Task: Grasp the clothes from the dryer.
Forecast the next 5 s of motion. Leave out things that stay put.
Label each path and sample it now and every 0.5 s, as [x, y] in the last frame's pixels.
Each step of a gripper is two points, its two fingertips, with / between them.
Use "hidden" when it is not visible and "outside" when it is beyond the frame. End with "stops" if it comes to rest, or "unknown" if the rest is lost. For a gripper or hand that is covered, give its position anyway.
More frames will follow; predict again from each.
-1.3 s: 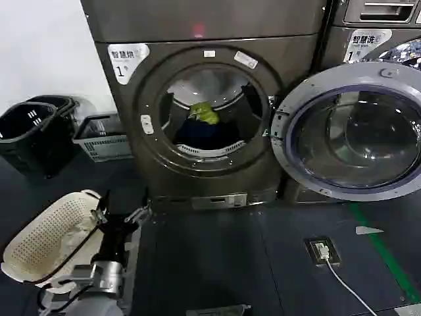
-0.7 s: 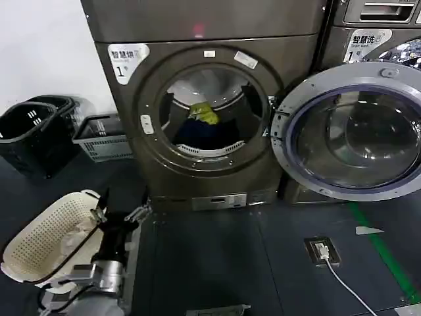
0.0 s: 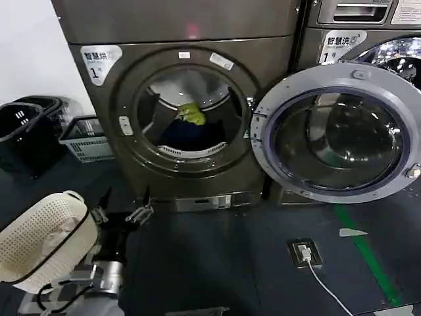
dark blue garment: [186, 136] [172, 136] [163, 137] [158, 138] [156, 144] [155, 153] [155, 162] [155, 166] stops
robot's left gripper: [119, 188]/[149, 189] [119, 188]/[149, 188] [121, 187]/[151, 188] [120, 186]/[150, 186] [119, 184]/[149, 185] [118, 184]/[149, 185] [119, 183]/[149, 184] [129, 166]/[157, 166] [145, 128]/[167, 128] [170, 123]/[187, 130] [178, 149]/[182, 166]

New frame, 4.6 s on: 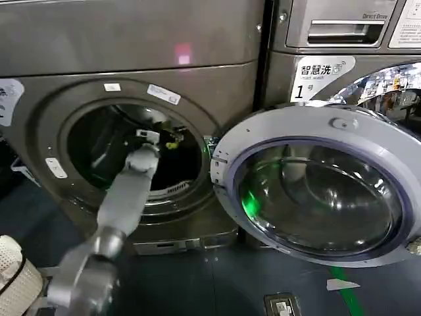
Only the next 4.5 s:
dark blue garment: [155, 165] [155, 165] [155, 165] [155, 165] [155, 165] [157, 165] [160, 162] [163, 154] [153, 152] [154, 153]
robot's left gripper: [176, 127]/[191, 137] [175, 154]/[177, 171] [167, 166]/[166, 183] [165, 172]/[166, 189] [166, 184]/[166, 185] [168, 183]/[168, 183] [177, 164]/[177, 164] [171, 124]/[171, 124] [146, 118]/[146, 118] [149, 120]/[149, 120]

